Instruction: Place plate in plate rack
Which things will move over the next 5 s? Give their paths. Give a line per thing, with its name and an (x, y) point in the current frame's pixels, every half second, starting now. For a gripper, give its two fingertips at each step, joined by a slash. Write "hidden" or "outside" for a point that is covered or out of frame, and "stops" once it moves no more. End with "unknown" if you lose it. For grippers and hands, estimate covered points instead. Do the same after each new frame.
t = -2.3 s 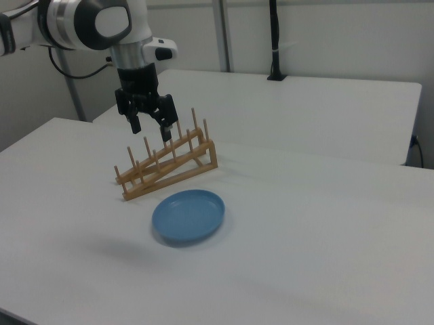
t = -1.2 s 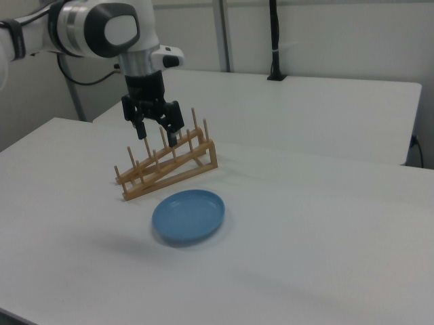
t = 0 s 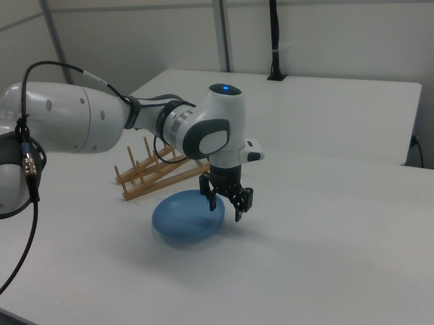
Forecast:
blue plate: (189, 216) (189, 216) (190, 211) (192, 205) (199, 177) (205, 149) (209, 123) (196, 106) (185, 95) (178, 101) (175, 105)
gripper: (238, 220)/(215, 210) (234, 219)/(217, 213) (231, 222)/(224, 219) (226, 215)/(223, 214) (220, 199)/(219, 199) (233, 154)/(231, 154) (237, 99)/(235, 100) (206, 74)/(204, 75) (202, 65)/(201, 66) (191, 71)/(190, 72) (186, 81)/(185, 82)

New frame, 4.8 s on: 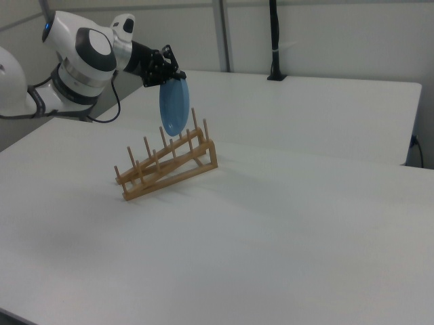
blue plate: (174, 105) (176, 105) (177, 107) (180, 112) (177, 117) (176, 120) (176, 123) stops
gripper: (184, 75)/(183, 77) (187, 81)/(186, 83) (186, 75)/(185, 77) (188, 82)/(187, 83) (185, 87)/(184, 88) (181, 89)/(181, 91) (183, 86)/(174, 98) (174, 81)/(156, 92) (163, 109)/(145, 100) (152, 130)/(131, 119) (156, 144)/(135, 134)

